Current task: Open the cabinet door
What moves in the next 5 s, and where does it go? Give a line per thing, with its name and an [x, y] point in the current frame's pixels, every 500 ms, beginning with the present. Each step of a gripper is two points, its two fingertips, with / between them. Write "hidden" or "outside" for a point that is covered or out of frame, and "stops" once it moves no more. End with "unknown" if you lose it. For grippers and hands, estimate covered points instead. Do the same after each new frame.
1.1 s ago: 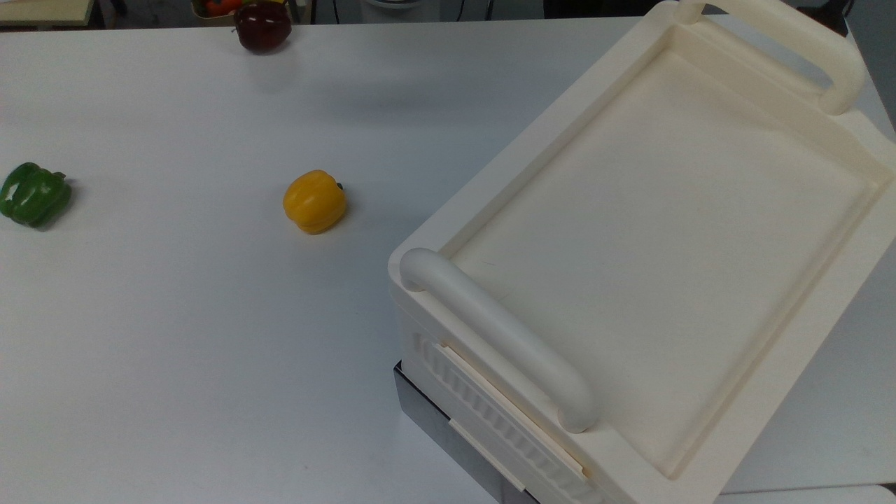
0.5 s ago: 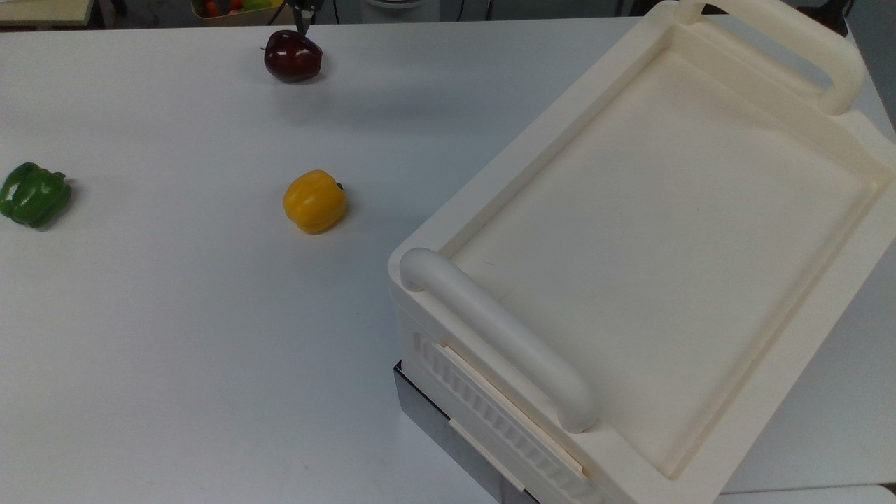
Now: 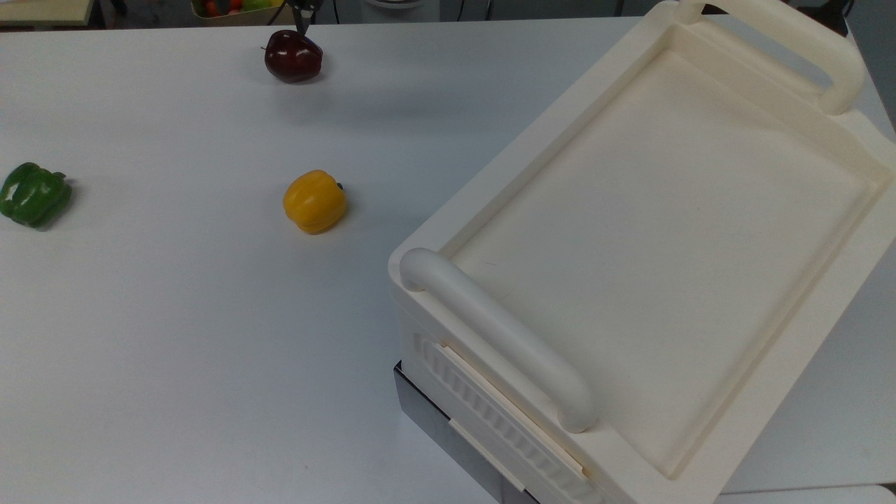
gripper: [231, 21]/[303, 37] [231, 29]/[307, 35] [282, 55]/[356, 32] [378, 78]/[448, 37] [487, 111]/[550, 65] [535, 132]/[576, 102] [558, 132]/[586, 111] [580, 127]/[591, 119] [581, 126]/[591, 120] [552, 109]/[561, 102] [473, 83]/[484, 77]

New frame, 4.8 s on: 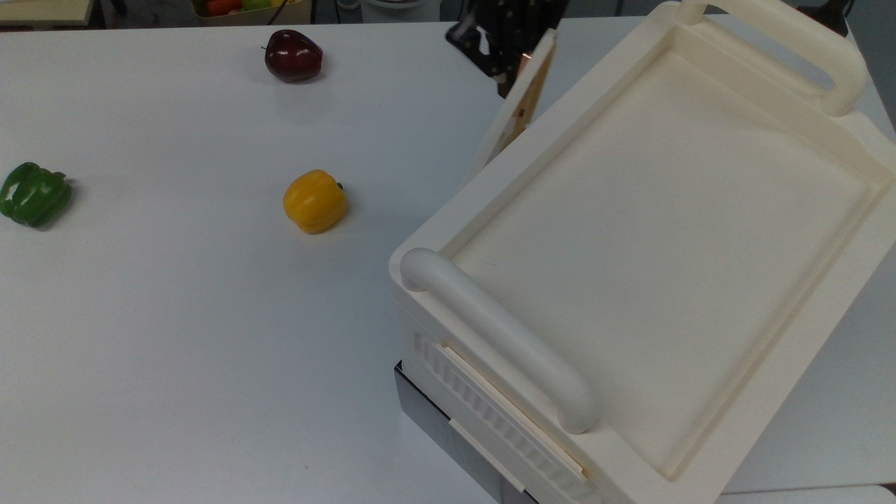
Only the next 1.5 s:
white cabinet door with copper handle: [504, 130] [436, 132] [389, 139] [363, 145]
gripper: [508, 93]/[518, 86] [402, 71]/[433, 55] [269, 53]/[344, 39] [209, 33]/[283, 44]

